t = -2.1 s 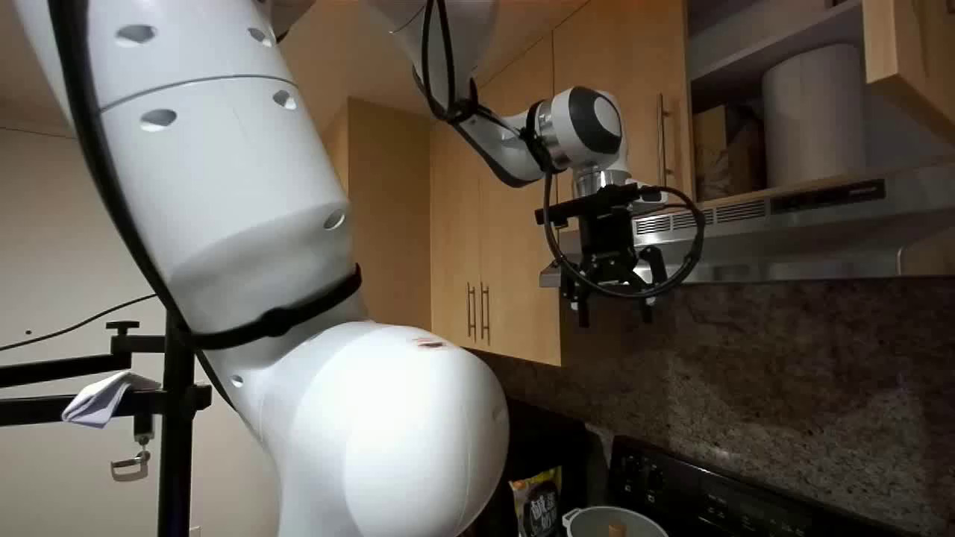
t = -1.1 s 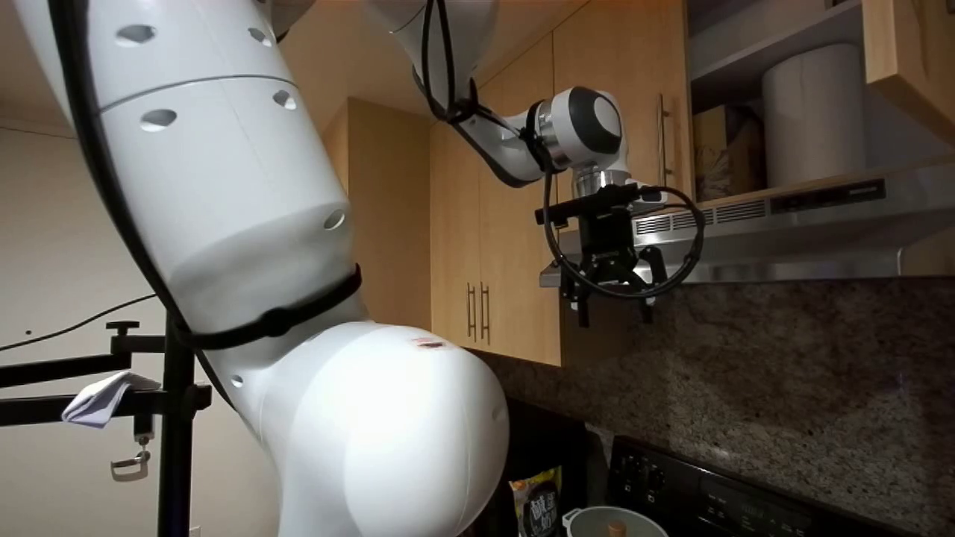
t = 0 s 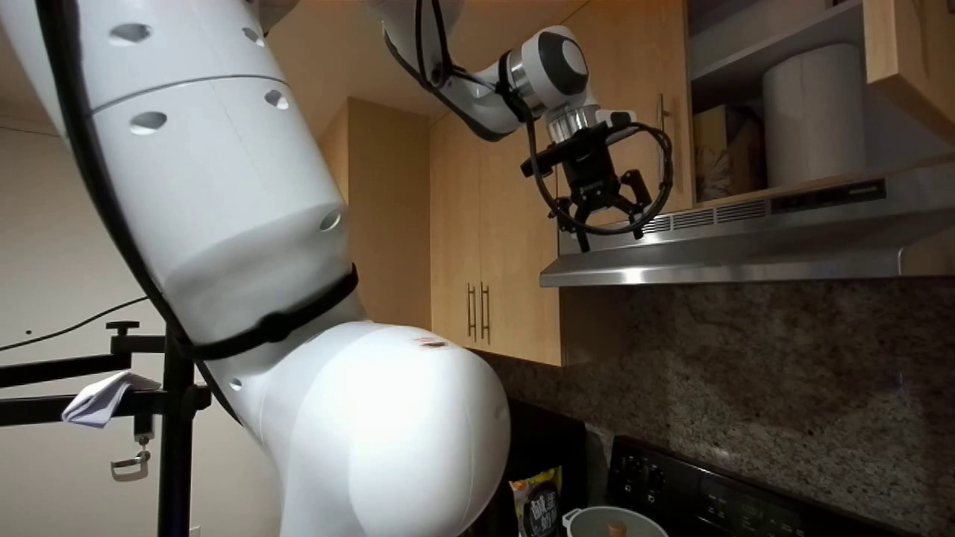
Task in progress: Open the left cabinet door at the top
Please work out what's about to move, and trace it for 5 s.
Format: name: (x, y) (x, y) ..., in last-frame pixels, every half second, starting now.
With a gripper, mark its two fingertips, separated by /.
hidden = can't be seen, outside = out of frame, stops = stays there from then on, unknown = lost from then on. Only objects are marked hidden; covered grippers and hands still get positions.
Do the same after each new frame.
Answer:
gripper: (638, 239)/(590, 252) (658, 195)/(614, 211) (651, 124)/(609, 151) (638, 108)/(596, 133) (626, 131)/(584, 149) (625, 129)/(583, 146) (635, 117)/(592, 134) (647, 112)/(604, 128) (659, 122)/(616, 135) (665, 129)/(623, 141) (667, 135)/(625, 145)

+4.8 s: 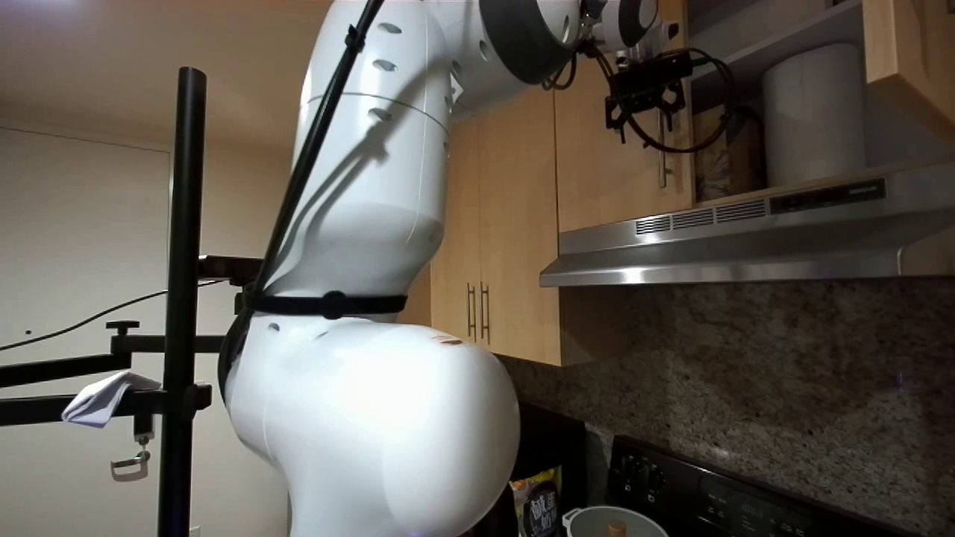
light wooden cabinet door with metal handle: (621, 104) (621, 104) (621, 104) (619, 104) (618, 104) (614, 104) (609, 103) (605, 103) (603, 103) (599, 102) (591, 101)
gripper: (668, 131)/(626, 142) (664, 139)/(623, 148) (663, 140)/(621, 147) (658, 140)/(617, 146) (655, 138)/(614, 146) (653, 137)/(613, 149) (641, 134)/(601, 145) (631, 130)/(591, 141) (628, 125)/(589, 139) (618, 122)/(579, 136) (607, 121)/(566, 134)

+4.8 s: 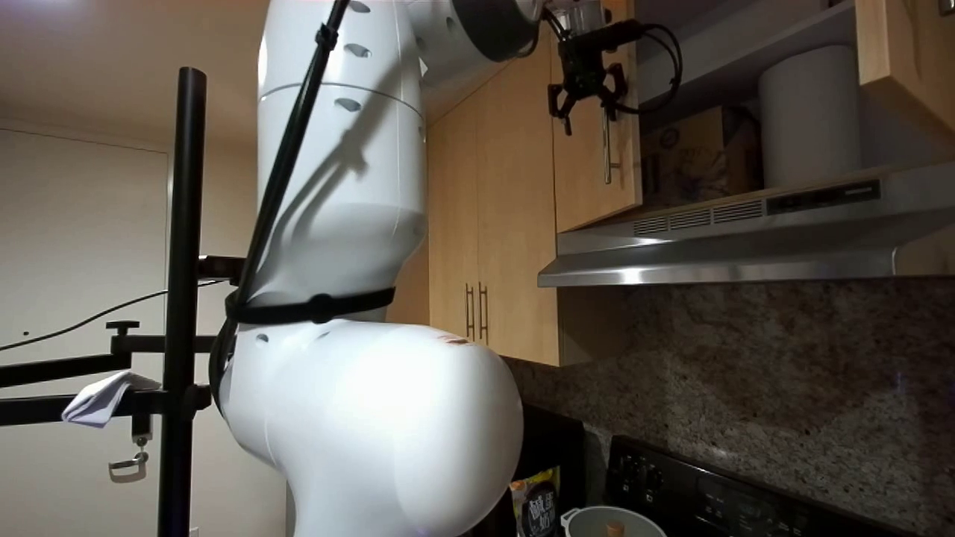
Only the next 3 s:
light wooden cabinet door with metal handle: (595, 101) (584, 101) (572, 100) (561, 100) (552, 101) (543, 102) (536, 103)
gripper: (611, 122)/(571, 135) (597, 121)/(556, 134) (571, 121)/(532, 136) (546, 123)/(510, 140) (530, 125)/(497, 143) (519, 126)/(489, 146) (505, 124)/(477, 144)

